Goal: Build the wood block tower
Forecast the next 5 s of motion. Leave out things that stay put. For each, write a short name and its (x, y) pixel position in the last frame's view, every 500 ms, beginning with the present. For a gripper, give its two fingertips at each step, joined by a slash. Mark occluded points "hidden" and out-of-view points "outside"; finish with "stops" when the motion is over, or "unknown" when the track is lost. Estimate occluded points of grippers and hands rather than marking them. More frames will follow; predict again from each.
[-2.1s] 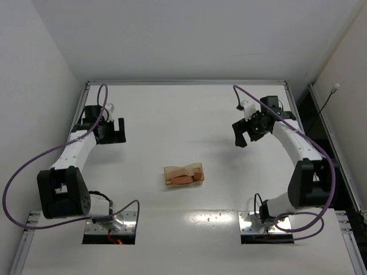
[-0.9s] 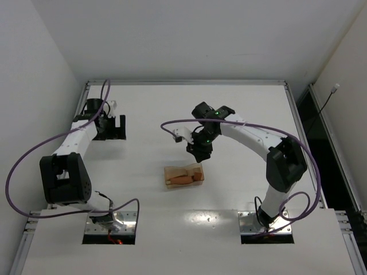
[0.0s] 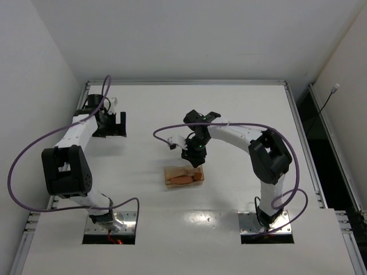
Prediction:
translucent amber plastic box: (184, 175) (183, 174) (187, 146) (196, 117) (195, 118) (191, 125) (186, 138) (182, 143) (184, 142) (184, 135) (173, 124)
long reddish-brown wood block: (181, 180) (180, 178) (182, 147) hidden hidden (185, 128) (181, 142) (181, 149) hidden (175, 166) (175, 166)
long light wood block: (176, 174) (176, 172) hidden hidden hidden (186, 124) (178, 137) (168, 148) (154, 171) (152, 175) (152, 175)
rounded tan wood block: (189, 172) (189, 171) hidden hidden hidden (193, 123) (187, 136) (180, 142) (177, 148) hidden hidden
reddish-brown wood wedge: (197, 176) (197, 175) (199, 152) hidden hidden hidden hidden hidden hidden hidden hidden
robot's left gripper: (108, 136)/(126, 136) (108, 135)/(126, 134) (107, 130)/(125, 129) (101, 129)/(120, 127) (94, 131)/(113, 128) (95, 137)/(113, 132) (97, 140)/(115, 135) (94, 137)/(112, 132) stops
robot's right gripper: (194, 167)/(193, 161) (195, 167)/(195, 167) (199, 146)/(199, 146) (210, 114)/(210, 114) (203, 113)/(203, 113) (202, 127)/(202, 127) (196, 144)/(196, 144) (191, 144)/(191, 144) (191, 142)/(191, 142) (193, 134)/(193, 134) (194, 124)/(194, 124)

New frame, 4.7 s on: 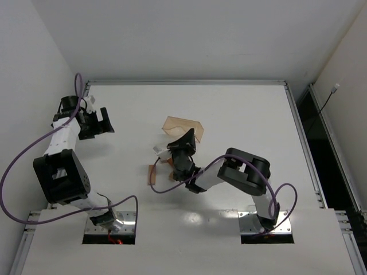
translucent amber plastic box: (183, 129) (164, 119) (191, 110) (231, 101) (252, 100) (260, 103) (266, 104) stops
robot's left gripper: (97, 136)/(114, 131) (95, 135)/(113, 130) (94, 130)/(112, 125) (98, 129)/(115, 125) (97, 124)/(113, 121) (98, 124)/(115, 122) (98, 125)/(115, 123) (121, 143)/(138, 146) (129, 148)/(146, 152) (109, 131)/(129, 131) (100, 134)/(120, 132)
robot's right gripper: (192, 129)/(192, 129) (170, 119)/(170, 119) (203, 121)/(203, 121) (247, 104)/(247, 104) (272, 111)/(272, 111) (269, 112)/(279, 111) (264, 104)/(279, 102) (207, 141)/(217, 130) (194, 160)/(199, 151) (178, 177)/(179, 175) (174, 169)/(175, 167)

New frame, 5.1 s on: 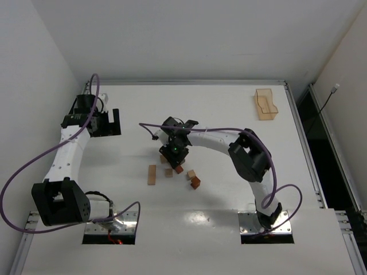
long reddish-brown wood block: (175, 166) (175, 166) (175, 166) (176, 165) (177, 163) hidden (182, 139) (181, 149) (184, 144) (190, 142) (190, 140)
rounded tan wood block: (179, 157) hidden hidden hidden hidden (181, 152) (181, 152) (179, 162) (178, 166) stops
robot's left gripper: (101, 134)/(121, 133) (102, 135)/(122, 134) (103, 136)/(122, 134) (103, 135)/(122, 134) (105, 135)/(124, 133) (106, 129)/(125, 127) (106, 129)/(125, 127) (105, 129)/(124, 127) (102, 130)/(121, 126) (102, 135)/(121, 131) (104, 136)/(122, 133)
robot's right gripper: (174, 167)/(177, 164) (179, 166)/(183, 161) (173, 170)/(178, 164) (176, 166)/(179, 163) (179, 168)/(182, 165) (185, 137)/(187, 133) (182, 140)/(183, 136) (181, 161)/(183, 158) (189, 136)/(193, 135) (188, 144)/(192, 144) (179, 142)/(195, 141)

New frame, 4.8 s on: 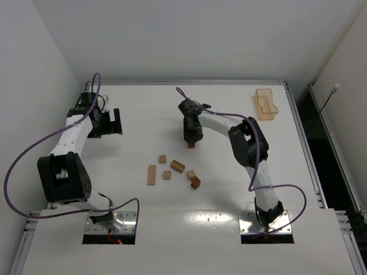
long light wood block: (152, 175) (152, 175) (152, 175) (152, 175) (150, 175) (156, 139) (168, 123) (177, 132) (180, 138) (181, 142) (181, 142)
robot's left gripper: (103, 136)/(122, 133) (105, 136)/(124, 134) (134, 150)/(152, 153) (147, 172)/(161, 173) (149, 174)/(156, 174) (155, 145)/(159, 145) (170, 111)/(174, 111) (178, 129)/(181, 129) (179, 140)/(183, 139) (178, 134)/(191, 133) (166, 120)/(166, 120)
robot's right gripper: (188, 142)/(193, 142) (179, 140)/(196, 137) (236, 104)/(257, 99) (247, 115)/(267, 111) (255, 118)/(276, 116) (253, 121)/(273, 119) (246, 121)/(264, 119) (245, 120)/(263, 119) (245, 120)/(262, 119) (244, 122)/(261, 120) (238, 123)/(255, 120)

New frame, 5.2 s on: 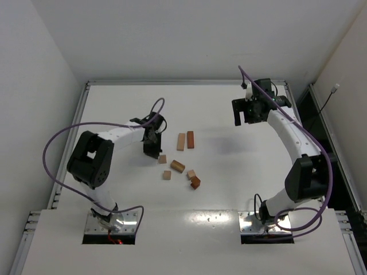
small light wood cube: (163, 159) (167, 158) (167, 158) (167, 158) (167, 158) (167, 158) (167, 158) (167, 158) (166, 158) (167, 148) (177, 131)
robot's left gripper: (158, 157)/(158, 157) (170, 147)/(170, 147) (172, 147)/(172, 147) (177, 145)/(179, 145) (178, 143)/(181, 143) (174, 140)/(178, 140) (144, 126)/(159, 126) (157, 156)/(169, 159) (164, 157)/(174, 159) (165, 157)/(169, 158) (180, 121)/(184, 122)
robot's right gripper: (236, 123)/(253, 120) (237, 124)/(254, 121) (236, 124)/(254, 121) (237, 124)/(254, 121) (237, 124)/(254, 121) (237, 124)/(254, 121) (225, 131)/(241, 123) (223, 135)/(239, 125) (229, 136)/(245, 126) (229, 136)/(245, 126) (226, 135)/(242, 127)

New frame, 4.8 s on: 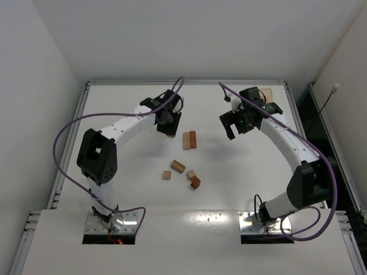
small light wood cube: (171, 134) (185, 126) (191, 126) (190, 131) (189, 134) (189, 135) hidden (189, 135) stops
robot's left gripper: (170, 135)/(174, 136) (192, 121)/(196, 122) (191, 126)/(195, 127) (191, 132)/(194, 133) (188, 135)/(192, 136) (183, 129)/(199, 134) (128, 103)/(147, 101) (102, 128)/(120, 122) (101, 132)/(119, 126) (100, 132)/(118, 126) (99, 129)/(117, 122)
robot's right gripper: (228, 136)/(244, 127) (227, 131)/(244, 124) (232, 129)/(250, 124) (233, 131)/(250, 126) (232, 131)/(248, 127) (231, 131)/(247, 127) (204, 149)/(212, 133) (174, 181)/(171, 167) (167, 179)/(166, 168) (167, 177)/(167, 174) (182, 123)/(186, 120)

